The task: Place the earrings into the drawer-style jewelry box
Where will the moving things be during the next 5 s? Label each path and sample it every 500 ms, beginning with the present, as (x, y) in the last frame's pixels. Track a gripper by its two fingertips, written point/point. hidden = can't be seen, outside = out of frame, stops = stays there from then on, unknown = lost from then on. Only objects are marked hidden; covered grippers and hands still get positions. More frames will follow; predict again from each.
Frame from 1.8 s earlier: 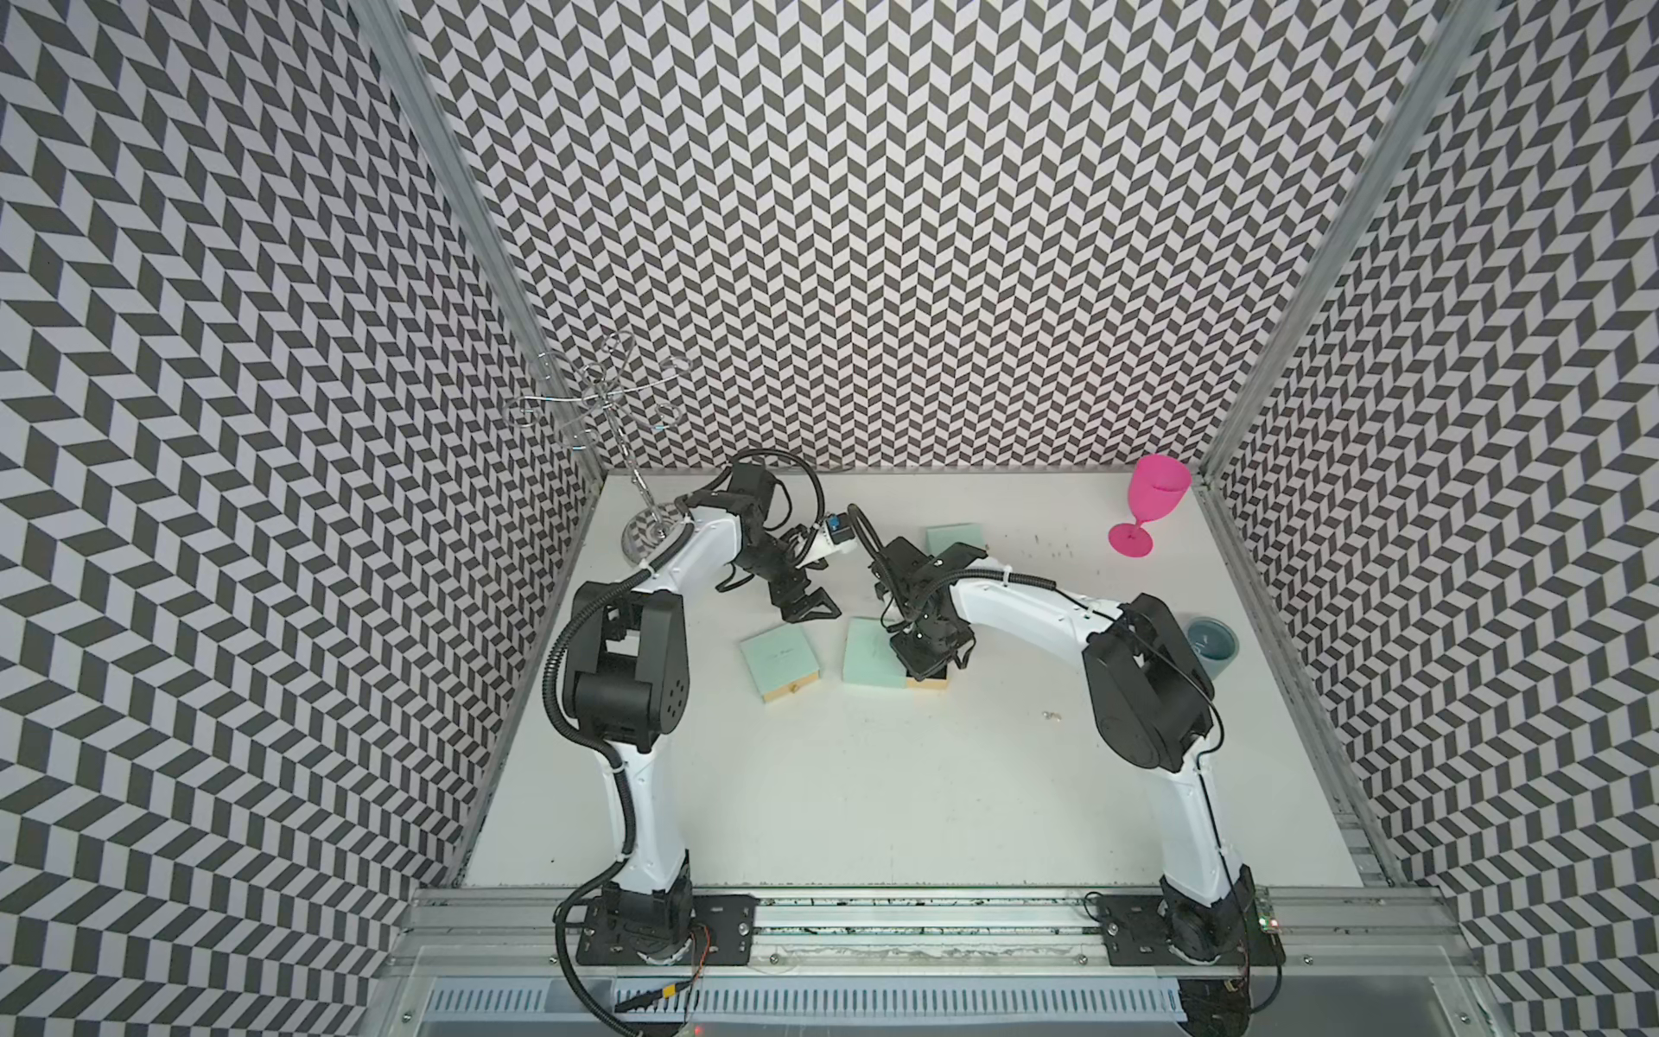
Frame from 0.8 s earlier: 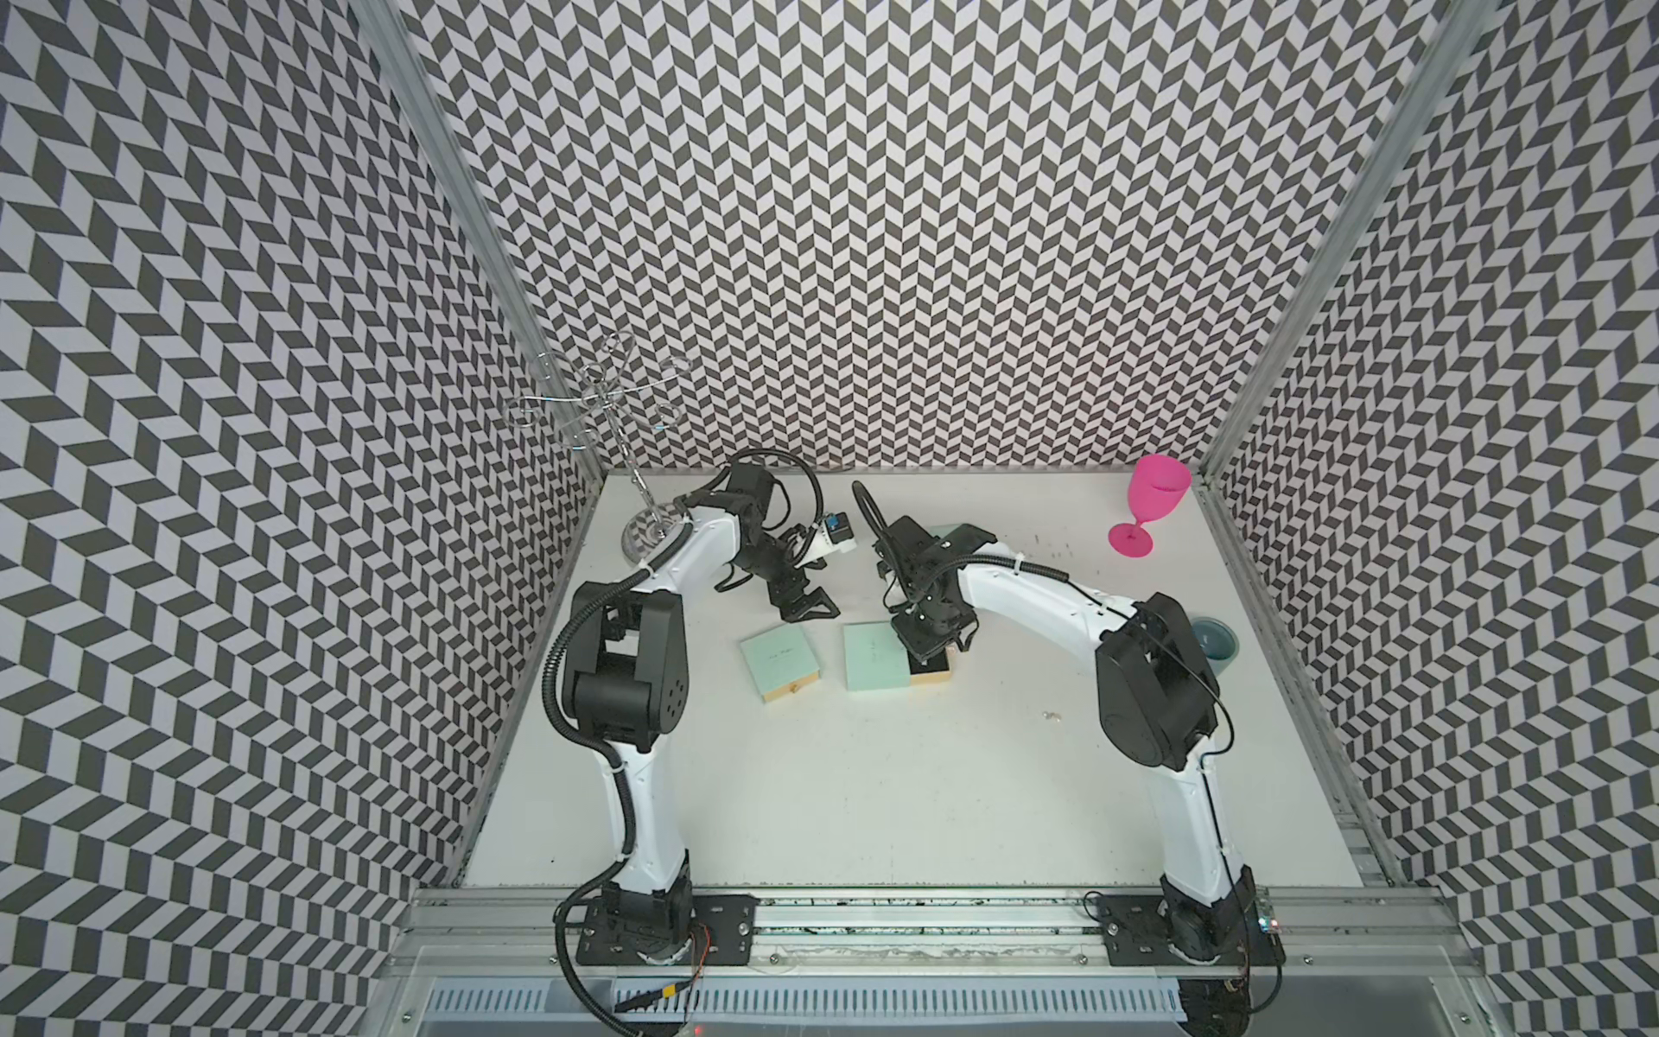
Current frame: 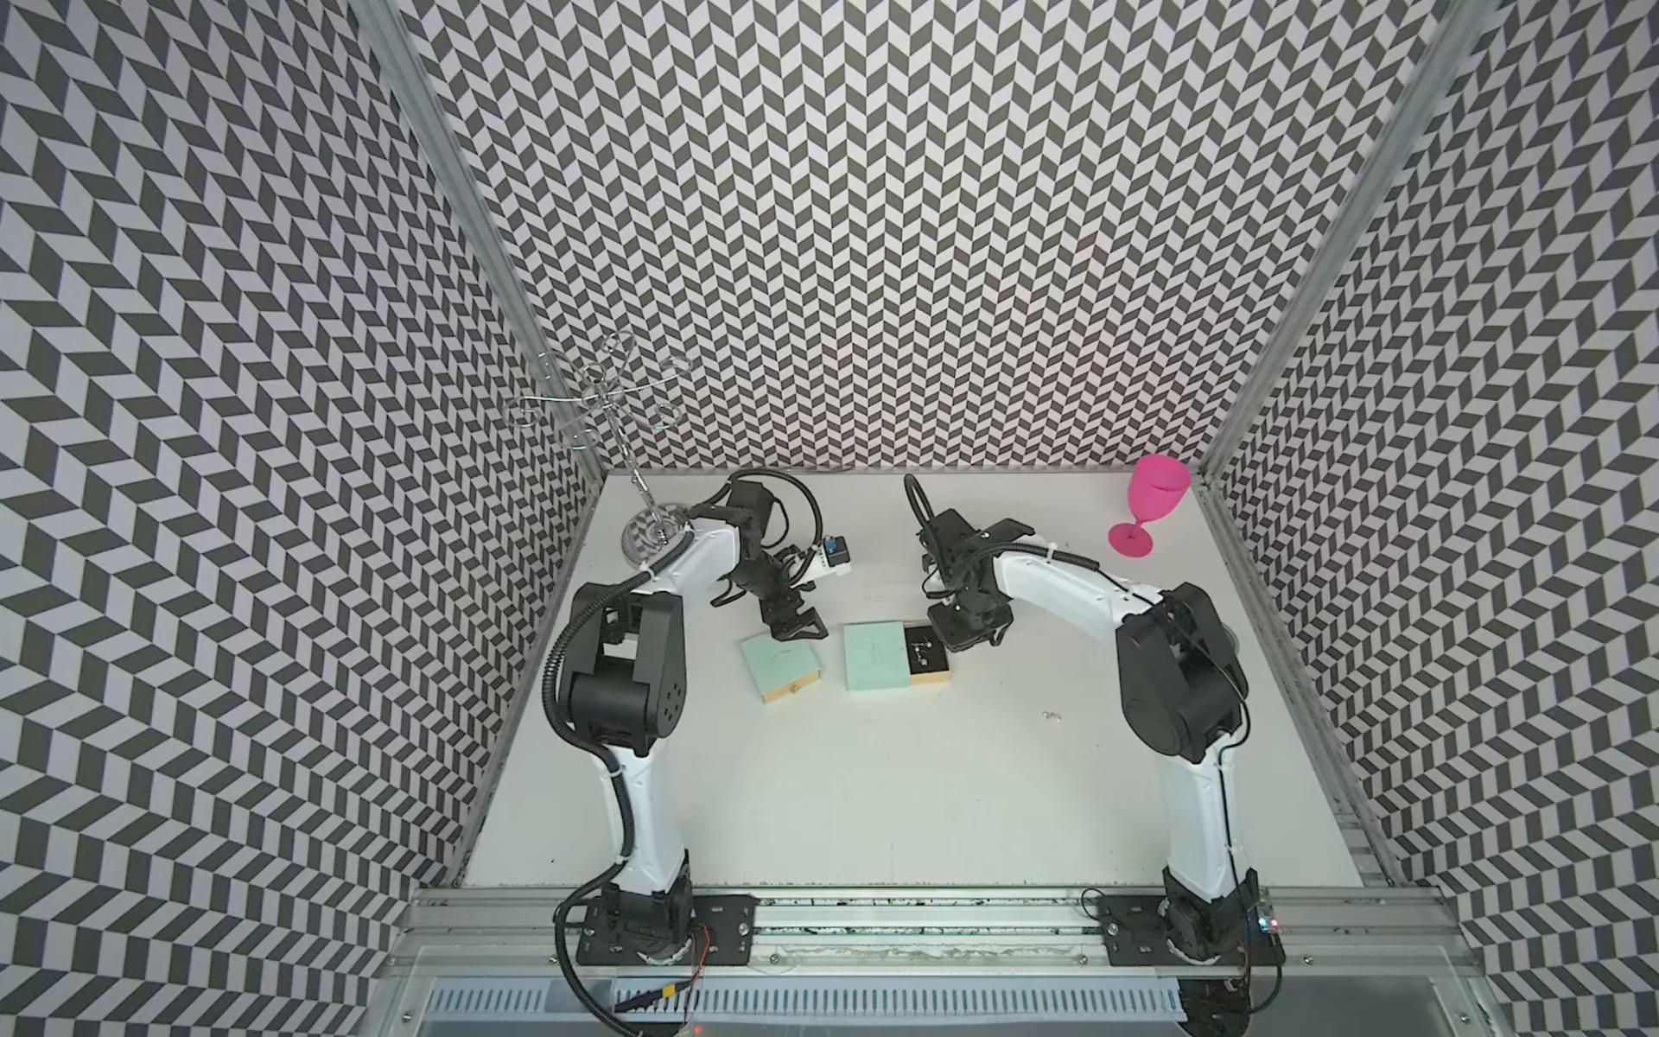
left gripper: (824, 638)/(827, 627) (823, 640)/(825, 631) (822, 640)/(824, 633) (822, 644)/(825, 633) (828, 648)/(831, 638) (841, 648)/(843, 638) (853, 648)/(855, 638) (865, 648)/(867, 638) (854, 597)/(856, 589) (802, 582)/(807, 574) (772, 597)/(777, 589)
right gripper: (946, 646)/(959, 651) (937, 631)/(950, 637) (912, 638)/(925, 643) (922, 651)/(933, 656) (950, 653)/(961, 658) (944, 652)/(953, 658) (938, 651)/(945, 657) (933, 652)/(938, 658) (945, 634)/(953, 639) (898, 688)/(905, 693) (891, 700)/(898, 705)

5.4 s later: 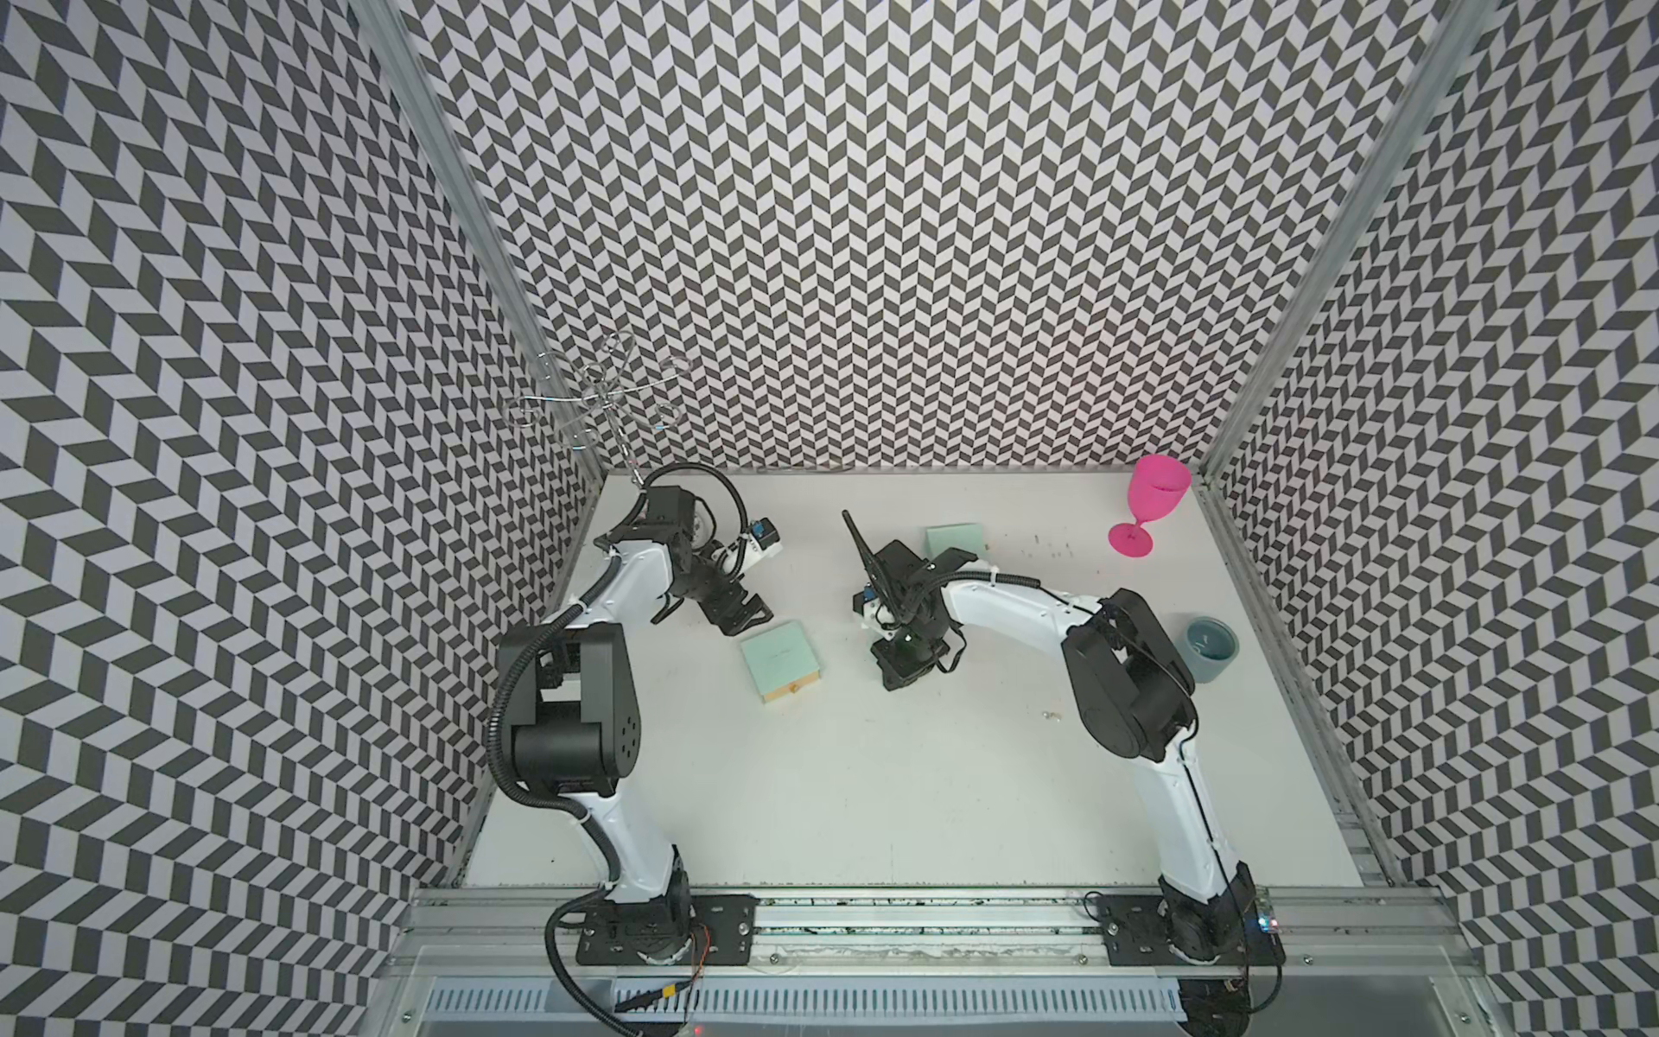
mint green drawer jewelry box: (780, 661) (780, 661) (785, 661) (794, 664) (809, 671) (830, 676) stops
left gripper: (767, 622)/(772, 612) (744, 614)/(749, 604) (742, 640)/(748, 630) (750, 660)/(755, 649) (770, 669)/(778, 658) (792, 673)/(796, 663) (804, 667)/(807, 657) (803, 642)/(807, 632) (824, 655)/(827, 645) (824, 671)/(828, 661) (824, 679)/(829, 669)
right gripper: (884, 684)/(892, 690) (905, 653)/(912, 658) (898, 666)/(906, 673) (892, 674)/(899, 681) (887, 674)/(892, 679) (884, 674)/(889, 681) (883, 674)/(888, 682) stops

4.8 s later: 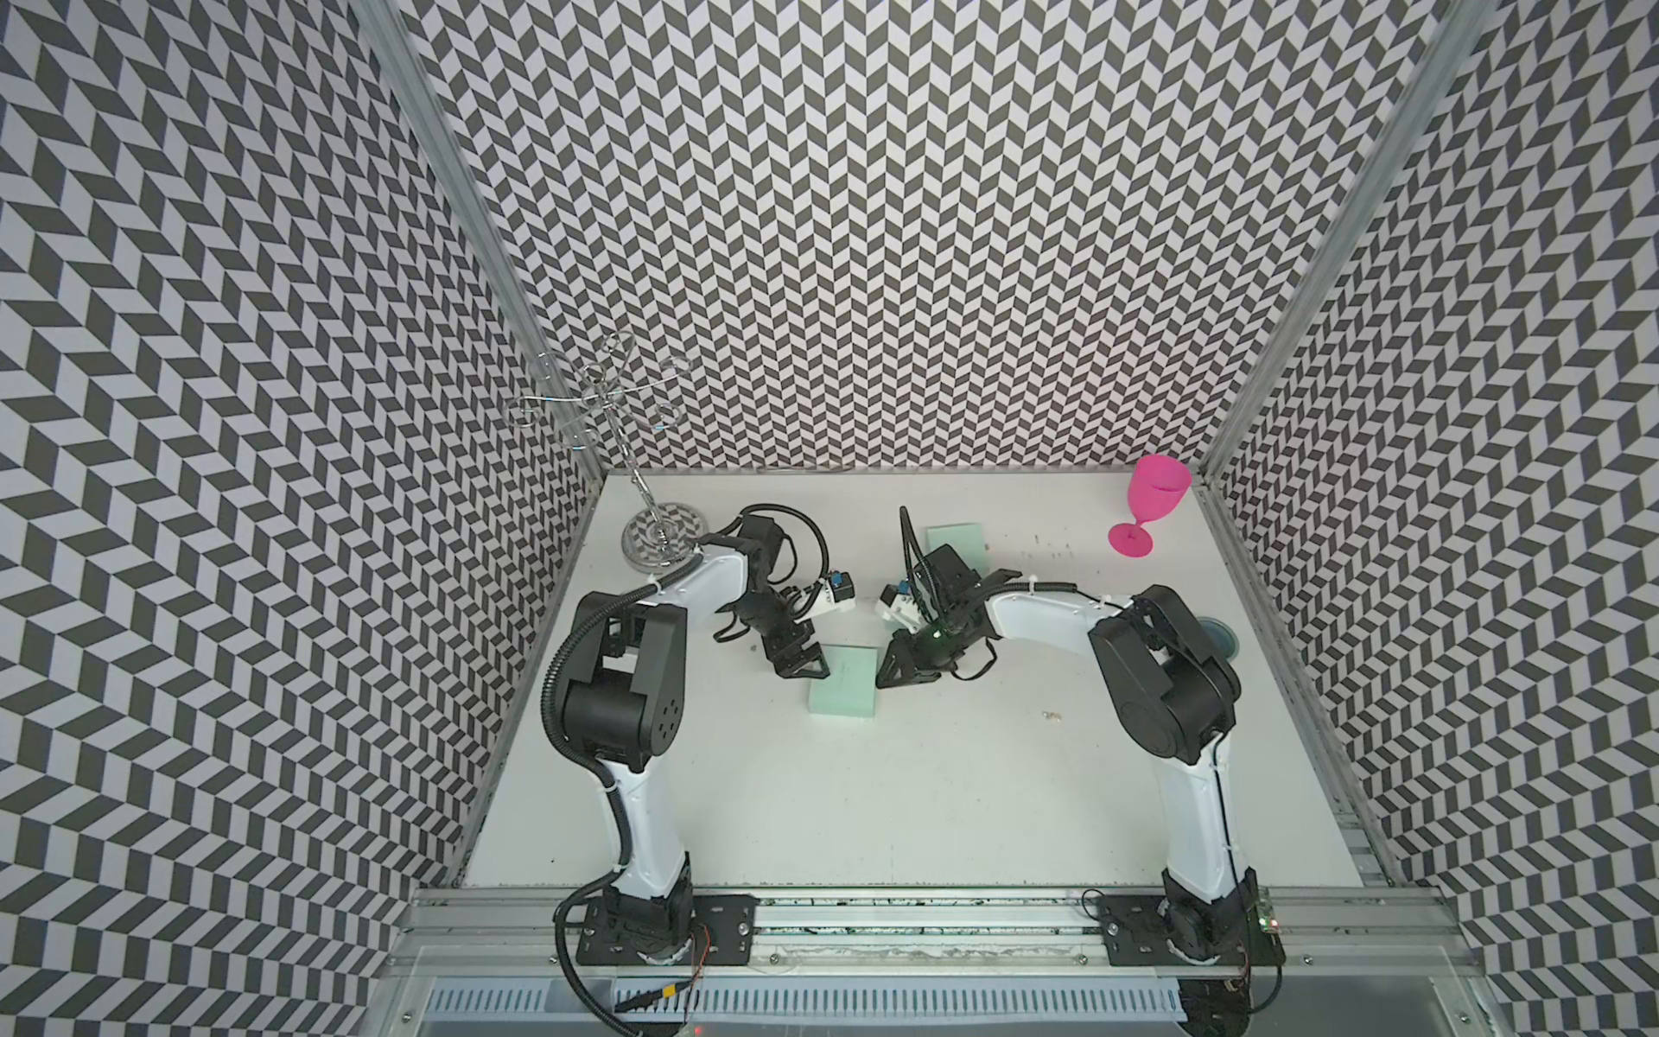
right gripper: (874, 682)/(879, 690) (874, 682)/(876, 687) (875, 682)/(878, 687) (884, 682)/(887, 687) (906, 682)/(908, 687) (911, 682)/(914, 687) (915, 682)/(918, 687) (921, 681)/(926, 689) (930, 676)/(935, 684) (919, 667)/(925, 674) (903, 660)/(910, 665)

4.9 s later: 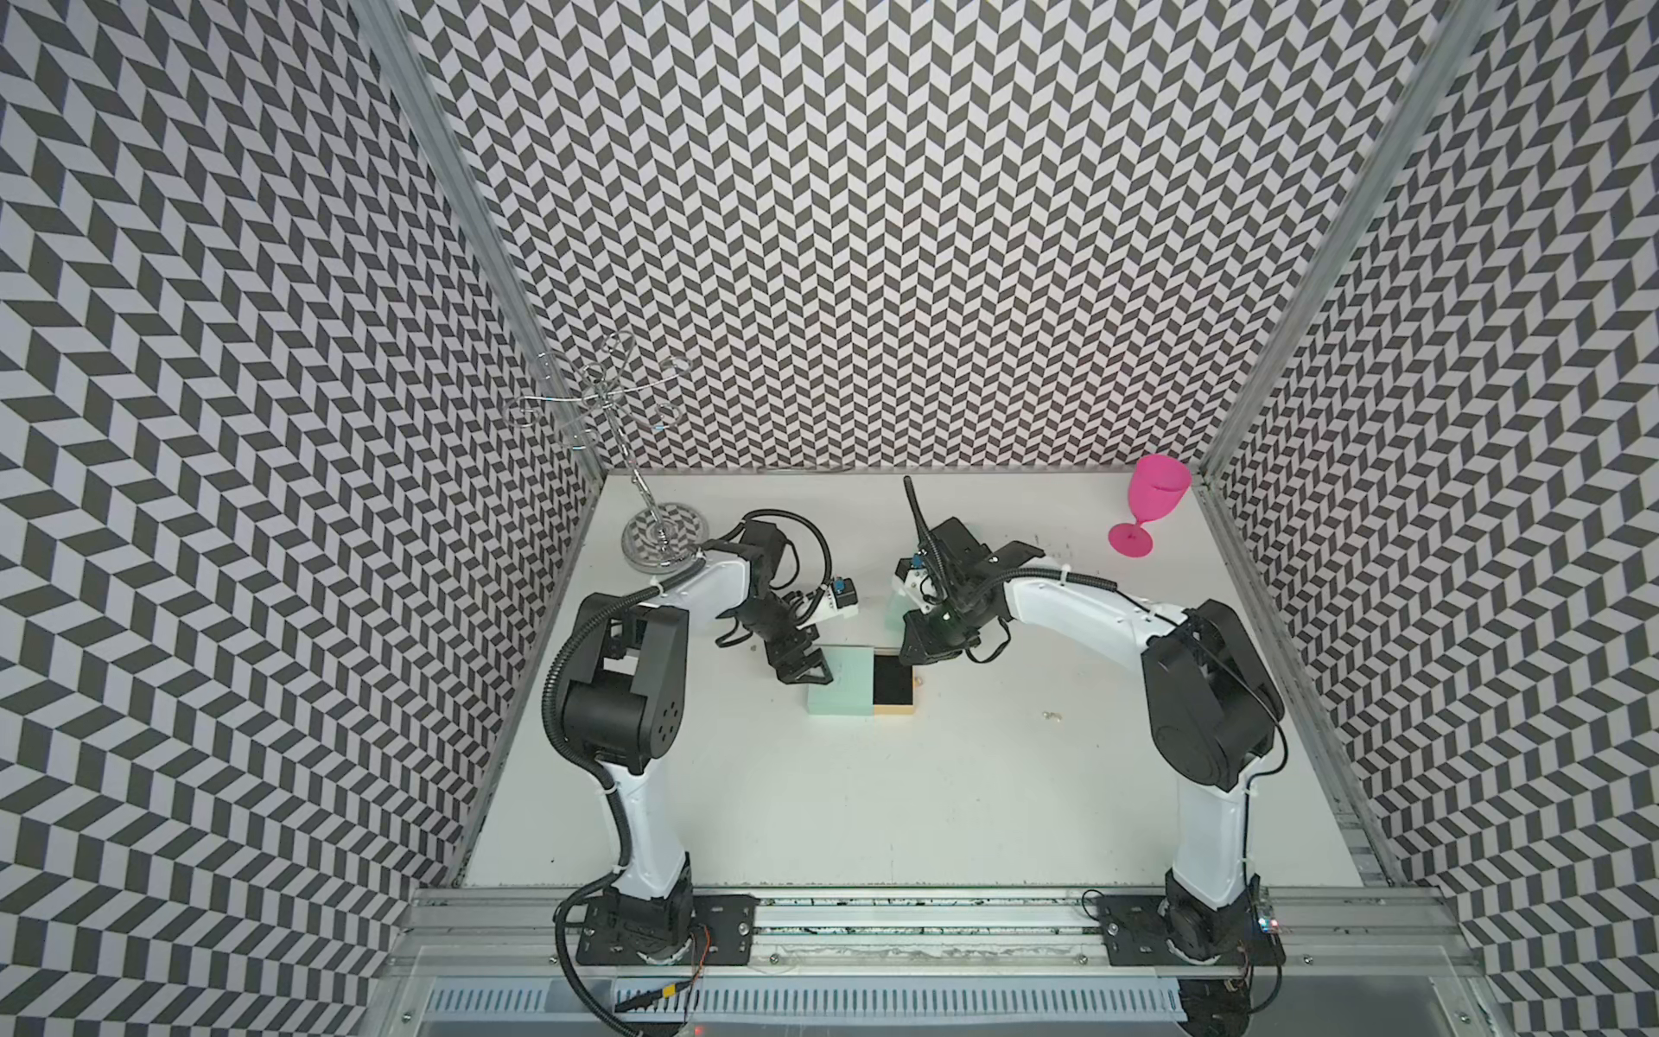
left gripper: (829, 684)/(832, 674) (829, 684)/(832, 674) (829, 684)/(832, 674) (829, 684)/(832, 674) (829, 684)/(832, 674) (829, 684)/(832, 674) (829, 684)/(832, 674) (829, 684)/(832, 674) (832, 657)/(837, 646) (842, 620)/(844, 610) (849, 591)/(850, 581)
right gripper: (902, 658)/(910, 664) (905, 668)/(912, 672) (907, 678)/(915, 681) (910, 687)/(918, 690) (912, 689)/(920, 692) (912, 690)/(920, 692) (912, 690)/(920, 692) (915, 690)/(923, 692) (925, 680)/(934, 682) (983, 691)/(994, 694) (1030, 704)/(1043, 706)

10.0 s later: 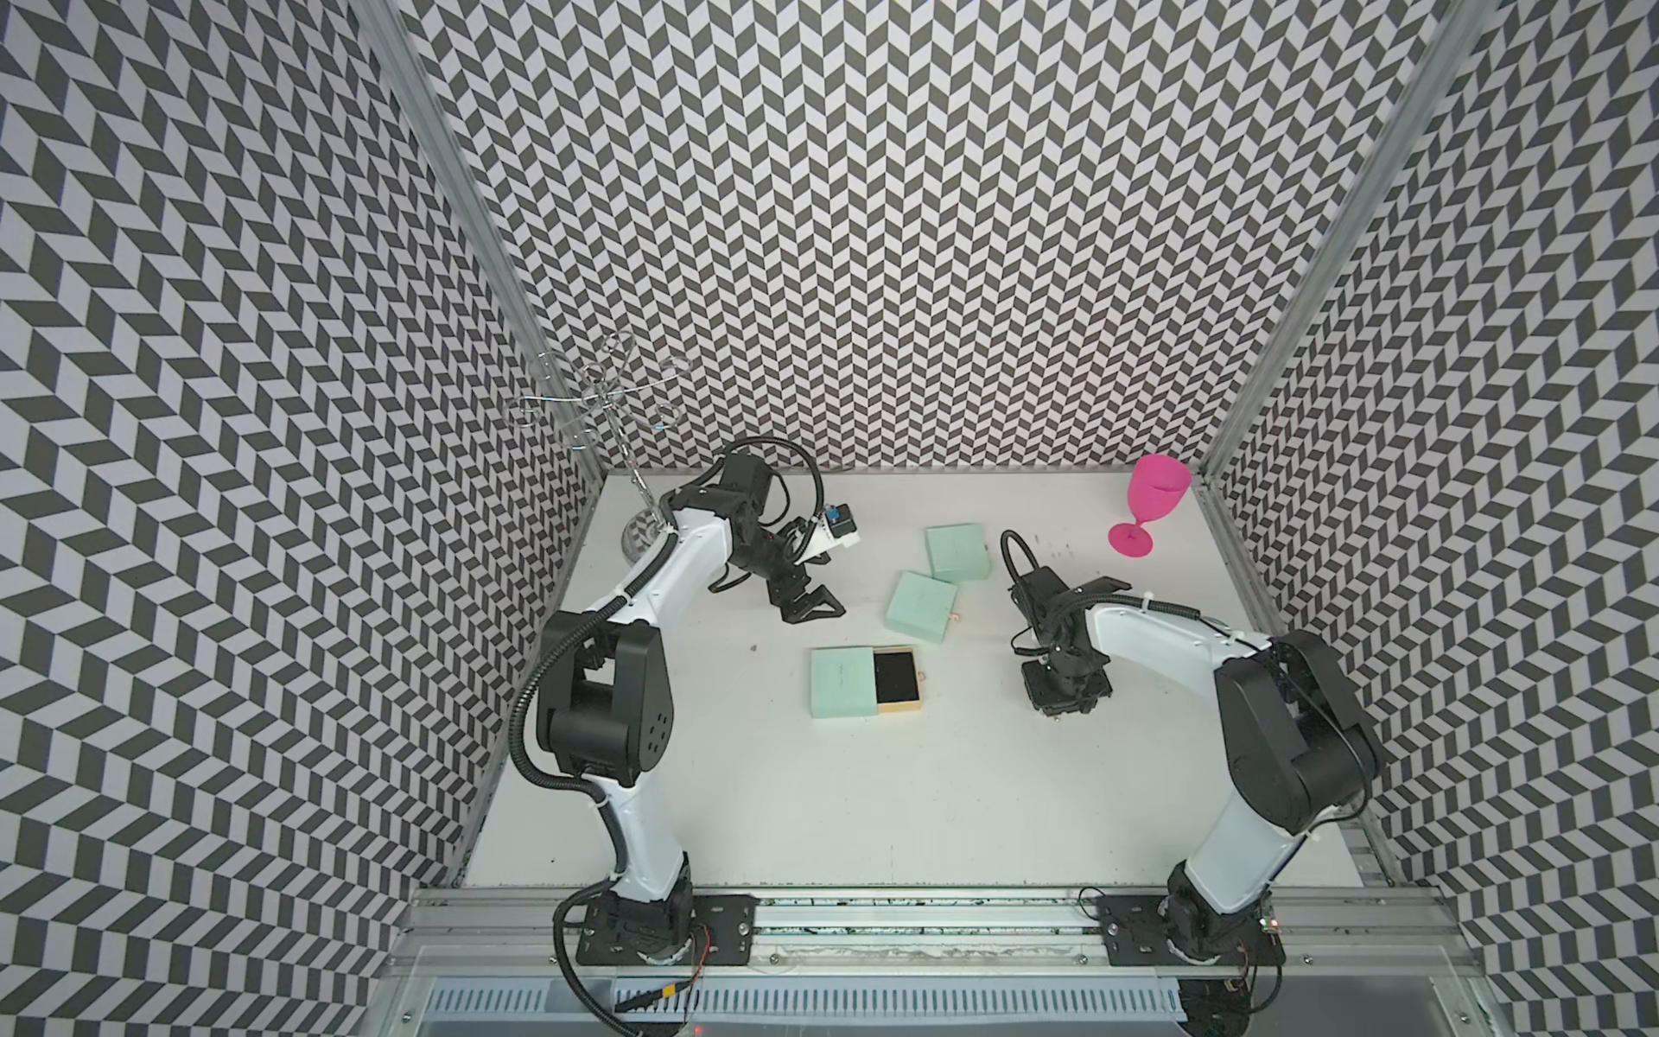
small silver earring: (1052, 716) (1052, 716) hidden hidden hidden (1001, 667) (925, 658) (898, 659) (889, 661) stops
right gripper: (1045, 713)/(1058, 713) (1045, 716)/(1058, 716) (1045, 723)/(1055, 726) (1042, 723)/(1050, 726) (1026, 693)/(1033, 696) (998, 667)/(1003, 670) (923, 656)/(928, 661) (896, 657)/(901, 662) (887, 658)/(892, 664) stops

